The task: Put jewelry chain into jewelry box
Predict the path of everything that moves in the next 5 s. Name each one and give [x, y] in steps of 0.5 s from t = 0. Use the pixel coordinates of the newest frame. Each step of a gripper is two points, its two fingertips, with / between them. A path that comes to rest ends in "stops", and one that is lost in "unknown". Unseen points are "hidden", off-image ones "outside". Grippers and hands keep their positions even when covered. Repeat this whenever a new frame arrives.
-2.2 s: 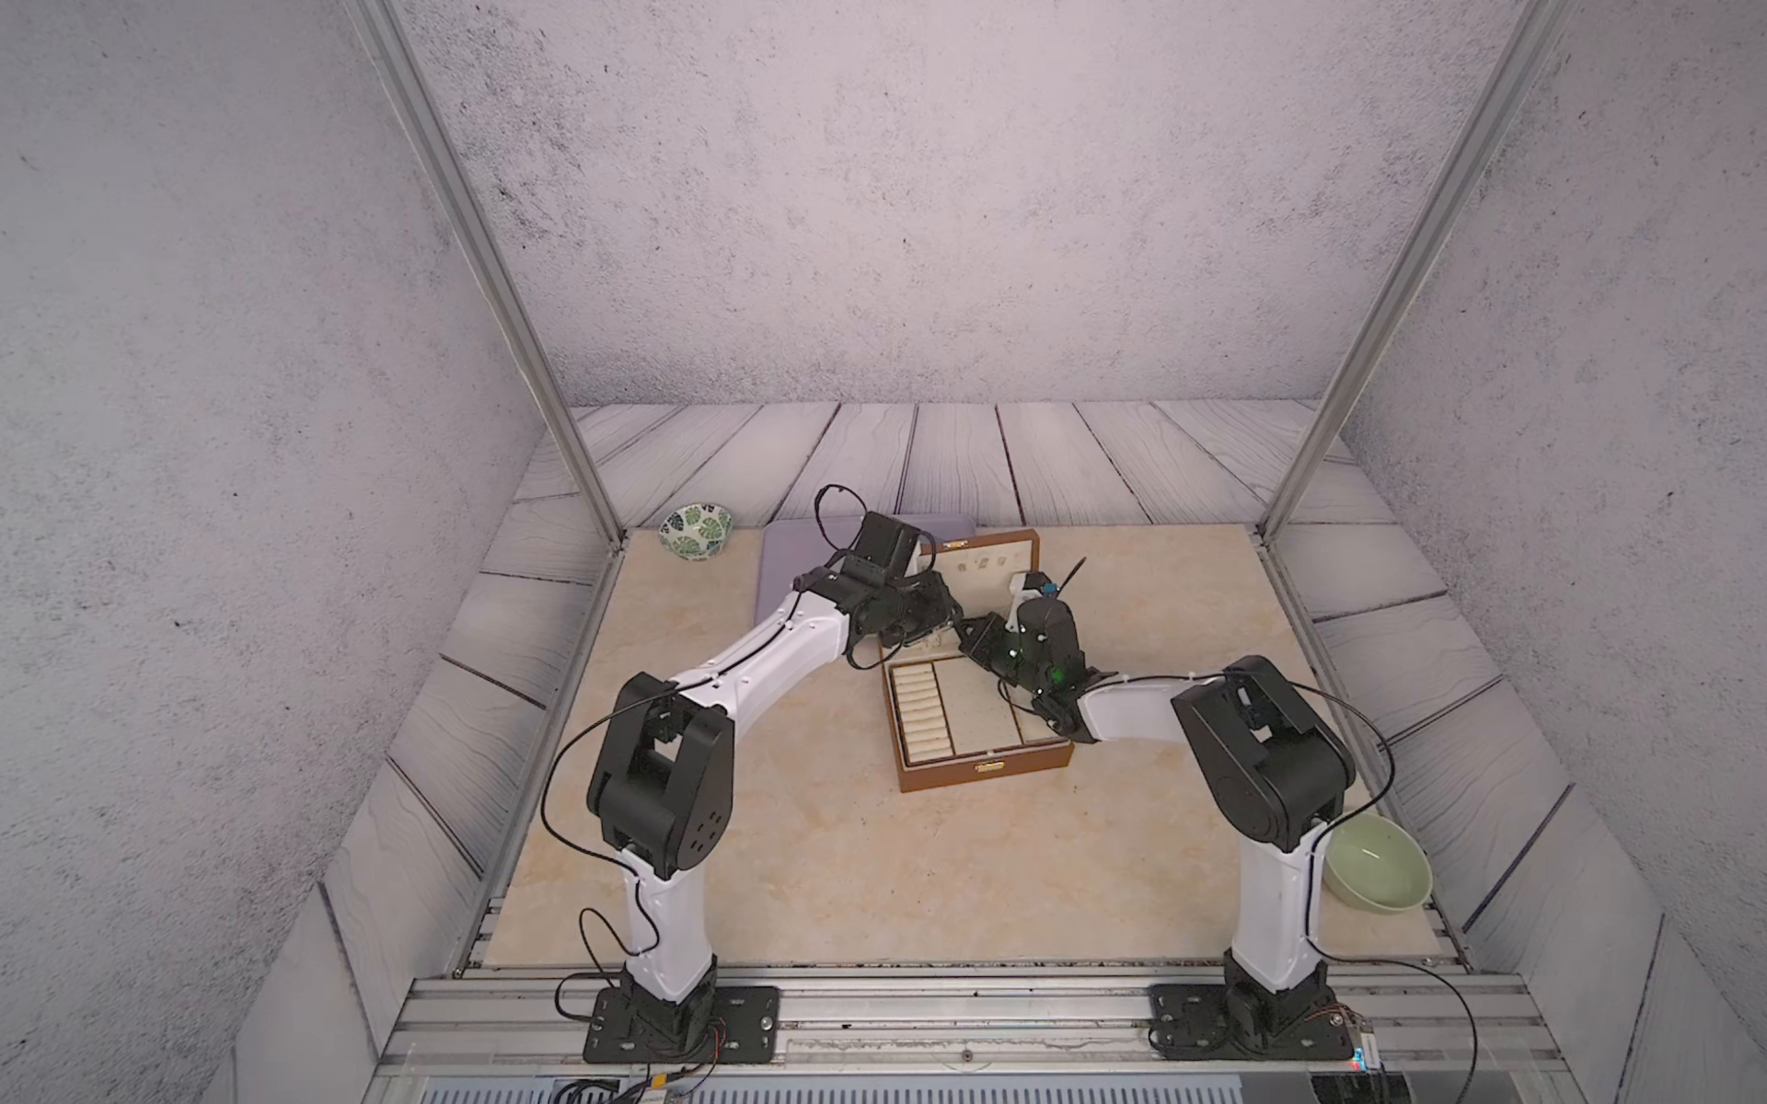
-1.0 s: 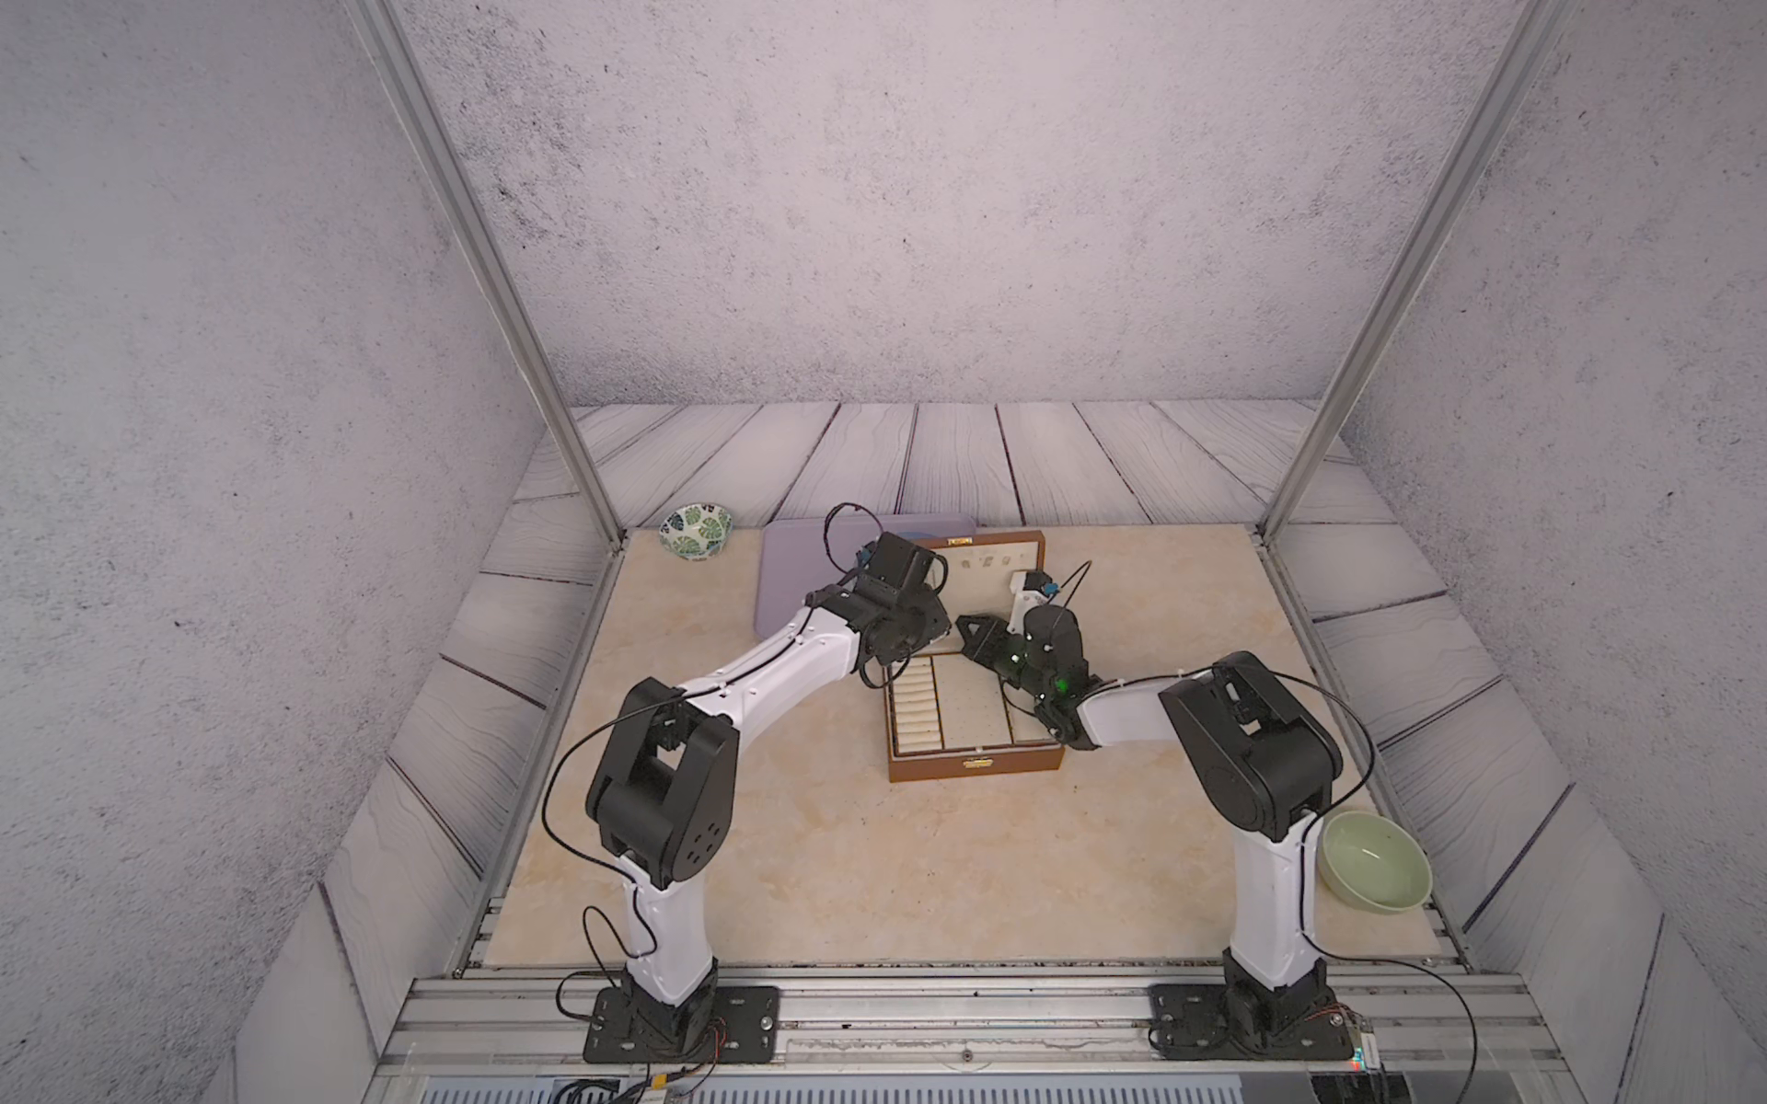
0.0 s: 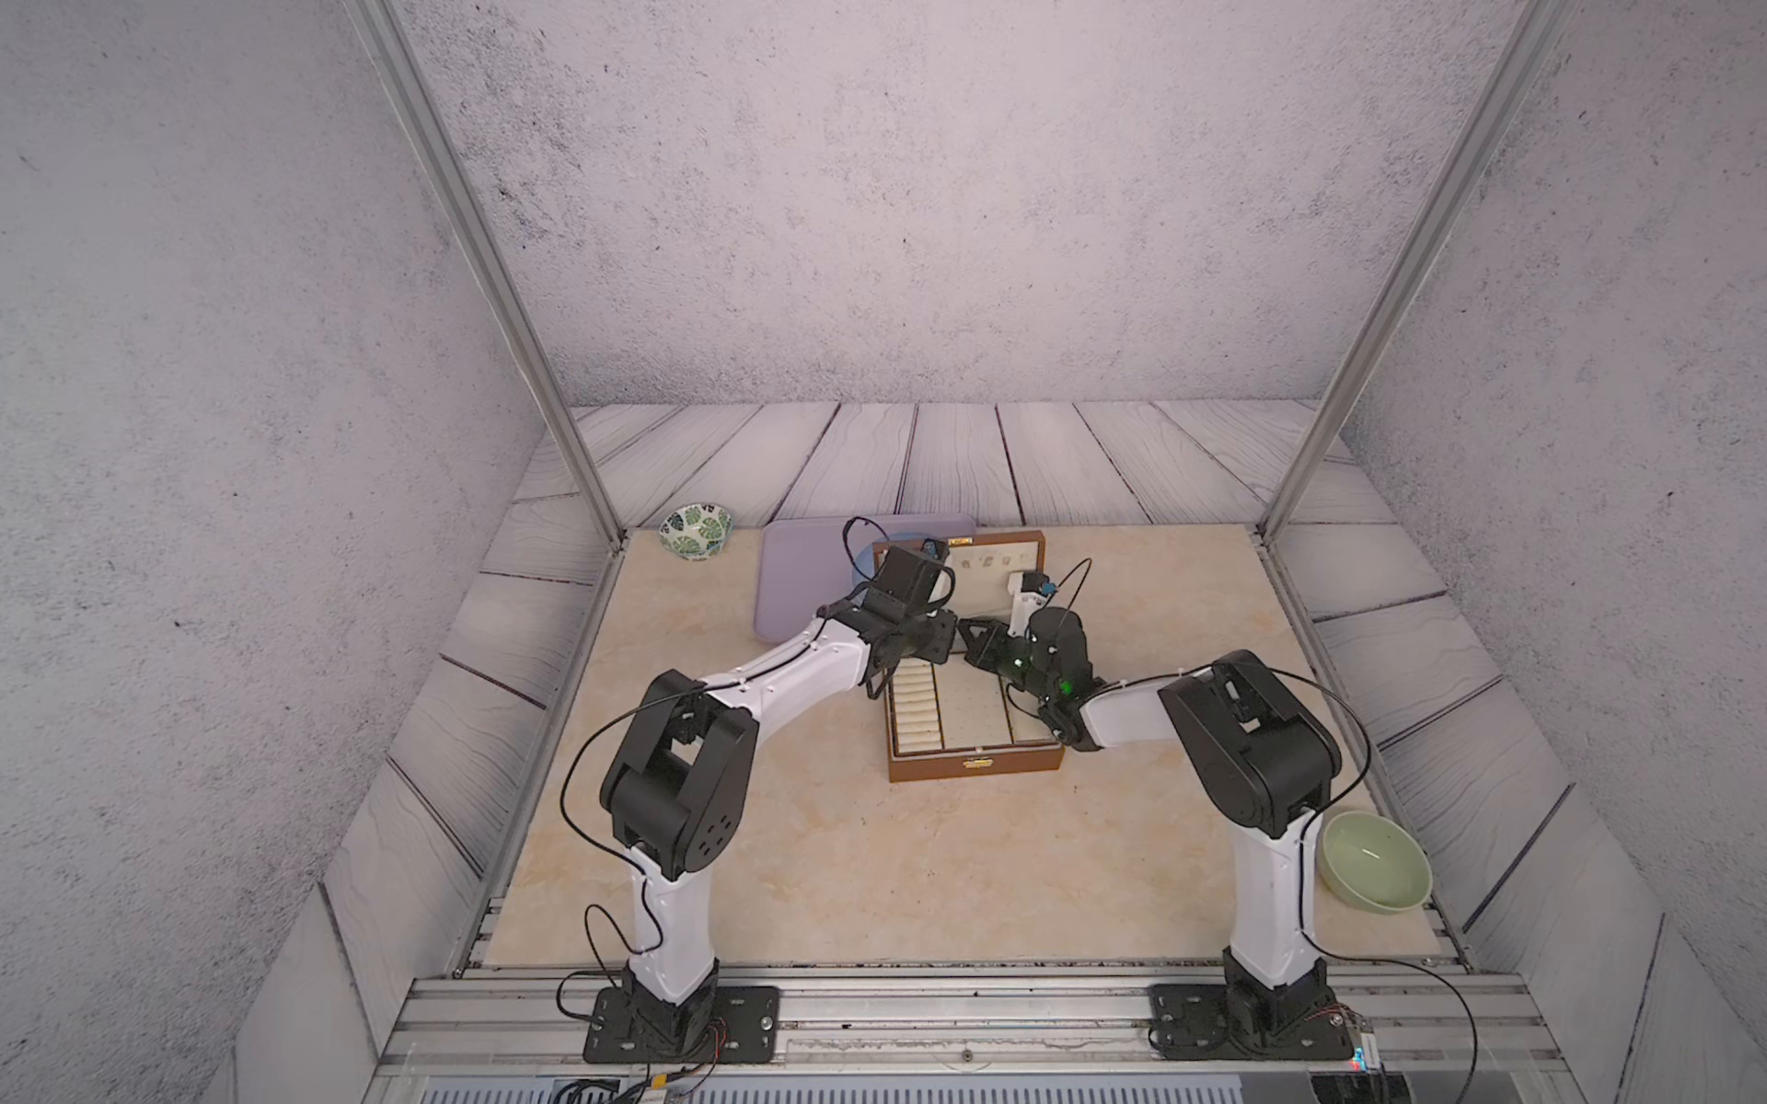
robot's left gripper: [928, 622]/[948, 628] [922, 627]/[943, 634] [929, 625]/[950, 631] [870, 622]/[905, 621] [841, 671]/[894, 662] stops

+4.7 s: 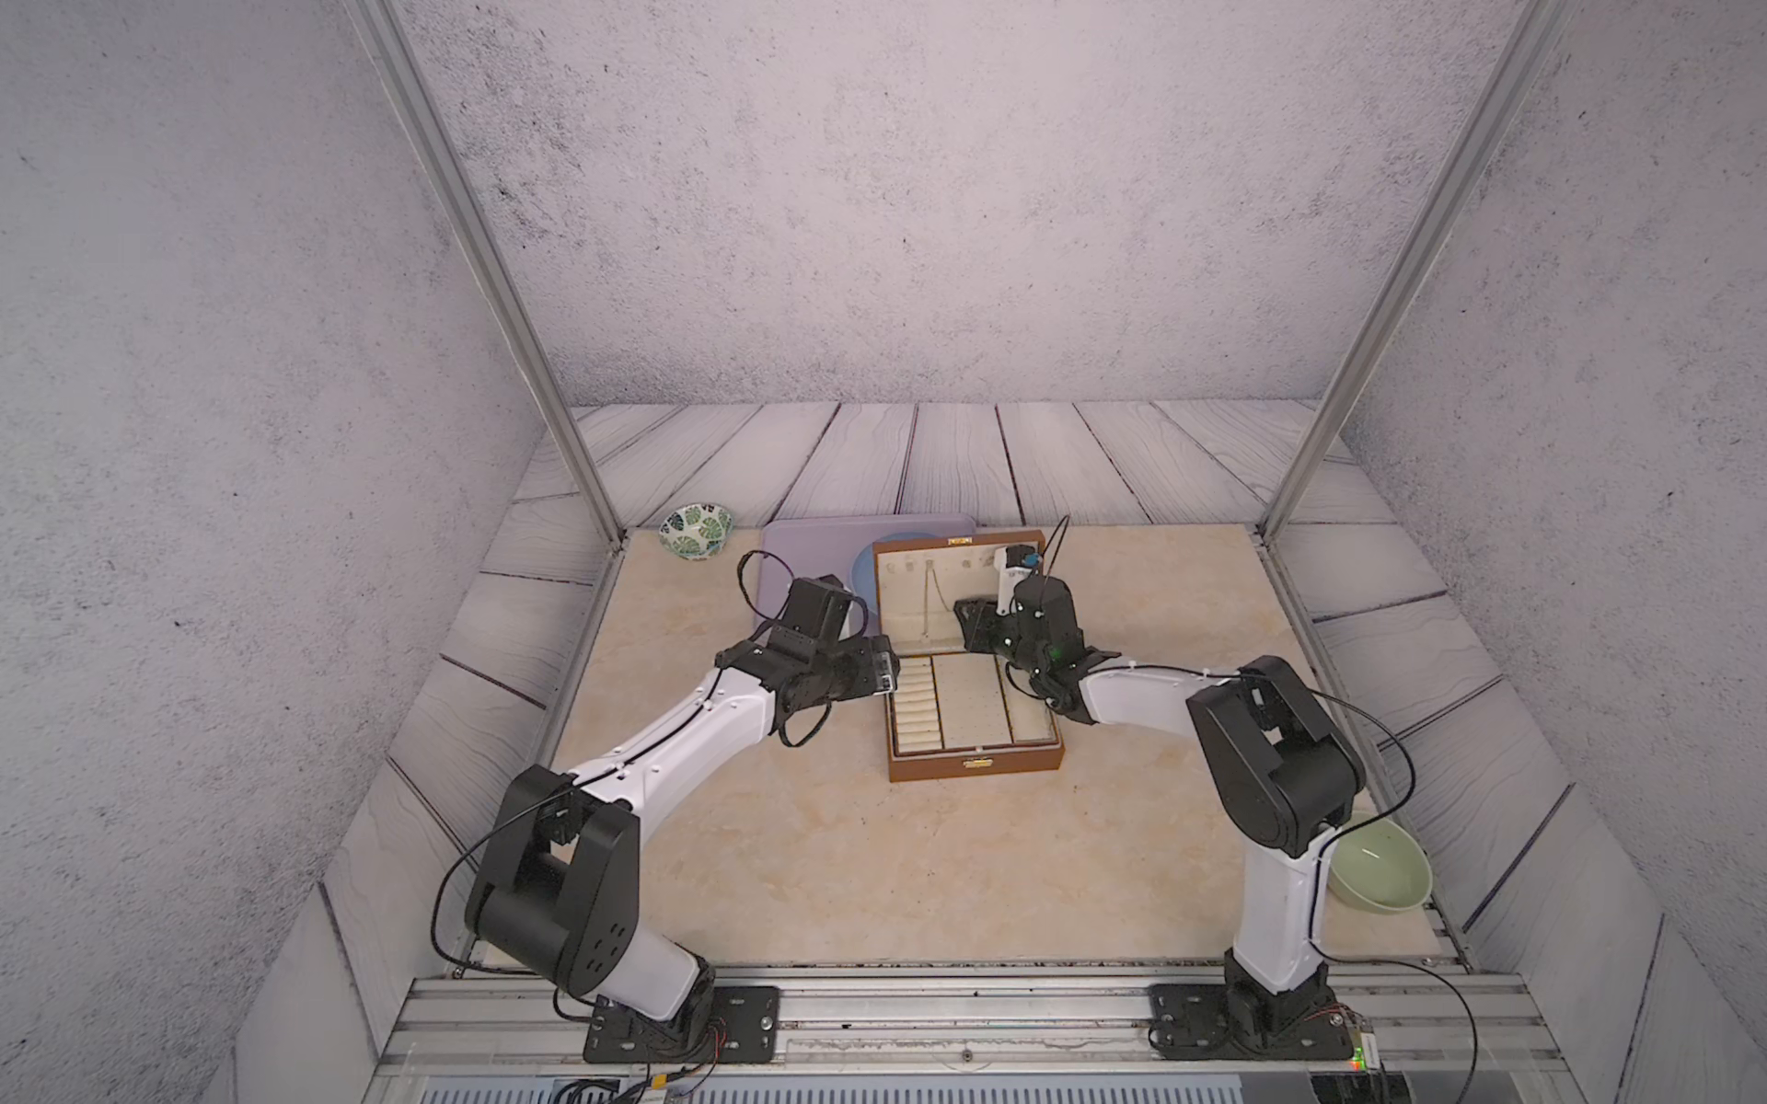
robot's left gripper: [848, 675]/[897, 665] [835, 689]/[886, 679] [813, 723]/[865, 715] [814, 723]/[865, 715] [813, 725]/[865, 716] [812, 726]/[864, 717] [812, 726]/[864, 717] [811, 726]/[864, 717] [770, 676]/[838, 662] [674, 676]/[747, 655] [653, 689]/[721, 679]
robot's right gripper: [956, 605]/[968, 606] [974, 603]/[989, 610] [973, 610]/[984, 623] [968, 600]/[978, 614] [971, 603]/[981, 619] [975, 605]/[975, 606] [979, 609]/[979, 611] [978, 603]/[986, 612] [1005, 558]/[1057, 583] [1119, 626]/[1195, 631] [1160, 678]/[1231, 683]

